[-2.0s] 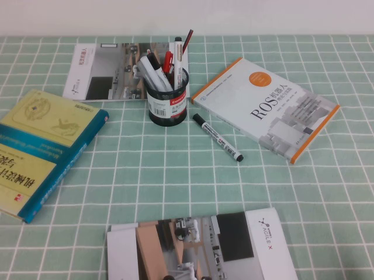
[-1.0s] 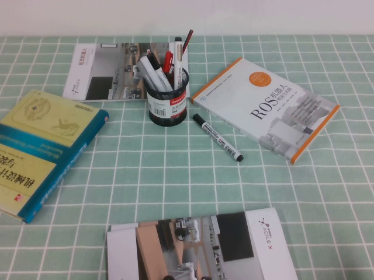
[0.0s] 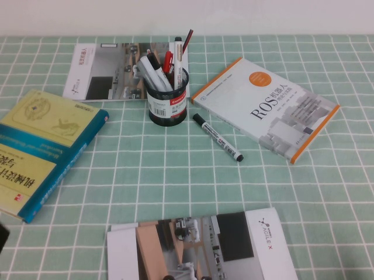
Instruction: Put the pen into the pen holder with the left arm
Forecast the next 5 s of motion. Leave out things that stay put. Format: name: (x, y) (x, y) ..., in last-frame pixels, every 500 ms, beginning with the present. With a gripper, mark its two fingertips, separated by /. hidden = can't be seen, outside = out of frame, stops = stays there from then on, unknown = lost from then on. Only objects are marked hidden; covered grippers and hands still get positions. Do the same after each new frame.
white marker pen with black cap: (218, 138) (218, 138) (218, 138) (218, 138) (218, 138) (216, 139) (210, 143) (218, 136) (256, 78) (199, 36) (164, 29)
robot's left gripper: (1, 230)/(1, 230) (51, 148)/(51, 148) (183, 135)/(183, 135) (237, 127)/(237, 127) (219, 142)/(240, 138) (211, 147)/(232, 142) (209, 159)/(215, 158) (205, 162)/(211, 163) (250, 94)/(256, 97) (192, 39)/(199, 41) (158, 45)/(163, 47)

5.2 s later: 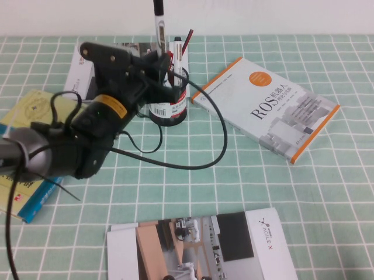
white marker pen with black cap: (161, 35) (163, 39) (164, 42) (167, 50) (171, 70) stops
robot's left gripper: (160, 57)/(166, 58) (161, 54)/(166, 55) (164, 66)/(170, 67) (164, 67)/(172, 68) (151, 49)/(171, 52) (116, 71)/(116, 71) (72, 163)/(72, 163) (36, 193)/(36, 193) outside outside outside

